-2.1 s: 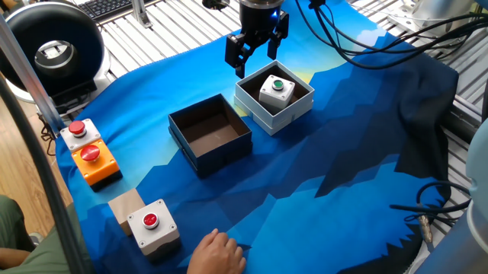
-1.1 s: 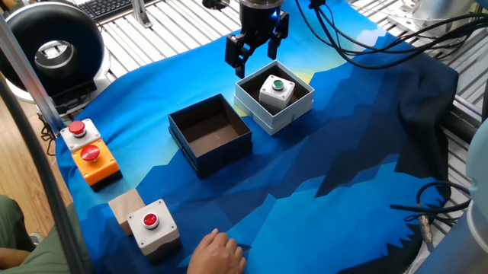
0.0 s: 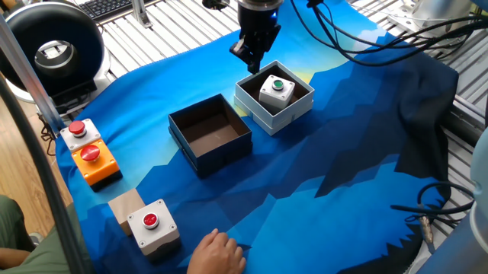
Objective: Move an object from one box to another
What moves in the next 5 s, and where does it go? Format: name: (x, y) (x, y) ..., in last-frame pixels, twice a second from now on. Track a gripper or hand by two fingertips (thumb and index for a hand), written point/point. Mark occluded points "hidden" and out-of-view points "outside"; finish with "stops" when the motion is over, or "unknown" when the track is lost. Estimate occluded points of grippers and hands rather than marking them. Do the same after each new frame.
grey switch box with green button: (277, 92) (277, 92) (277, 92) (277, 92) (277, 92) (277, 92) (277, 92) (277, 92) (275, 92) (272, 92) (267, 92)
gripper: (252, 72)/(252, 71) (255, 75)/(255, 75) (256, 78)/(257, 78) (263, 80)/(263, 79) (266, 85)/(268, 84) (267, 86)/(283, 70) (278, 91)/(291, 69) (278, 96)/(290, 74) (279, 101)/(289, 80) (276, 106)/(282, 95) (269, 100)/(269, 100)

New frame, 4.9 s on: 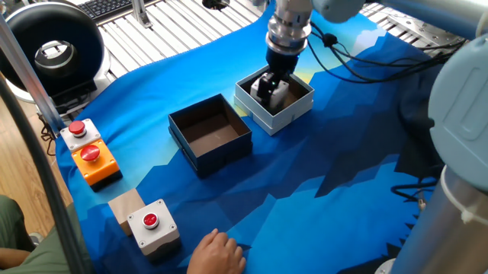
grey switch box with green button: (269, 91) (256, 94) (243, 96) (244, 92) (255, 84) (246, 95) (233, 112) (234, 116) (240, 120) (246, 126) (246, 126)
dark blue open box: (210, 135) (213, 137) (216, 140) (220, 142) (225, 142) (231, 134) (237, 126) (233, 132) stops
pale blue open box: (274, 97) (272, 99) (270, 100) (268, 100) (268, 100) (275, 96) (285, 90) stops
human hand: (216, 230)/(225, 234) (216, 206)/(224, 206) (216, 182)/(223, 177) (218, 167)/(224, 161) (219, 167)/(226, 161) (221, 158)/(227, 152) (222, 148)/(228, 142) (219, 170)/(226, 167) (221, 198)/(229, 200) (221, 204)/(230, 205) (220, 204)/(230, 205)
gripper: (270, 101)/(270, 101) (260, 93)/(261, 93) (246, 92)/(247, 92) (241, 96)/(241, 95) (260, 84)/(260, 84) (246, 99)/(246, 98) (234, 115)/(234, 115) (228, 121)/(240, 112) (229, 126)/(249, 105) (231, 128)/(248, 110) (240, 111)/(253, 96)

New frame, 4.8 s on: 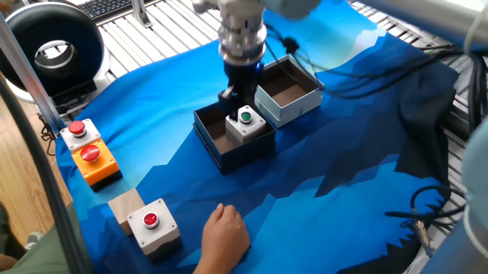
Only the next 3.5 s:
human hand: (220, 204)/(230, 205) (220, 204)/(230, 205) (220, 205)/(230, 205) (220, 205)/(230, 205) (220, 204)/(230, 205) (220, 205)/(229, 205) (215, 211)/(225, 205) (217, 215)/(226, 211)
gripper: (233, 120)/(248, 105) (259, 94)/(267, 84) (282, 80)/(282, 80) (280, 80)/(281, 80) (269, 76)/(270, 76) (264, 64)/(265, 64) (268, 53)/(269, 52) (270, 53)/(271, 53)

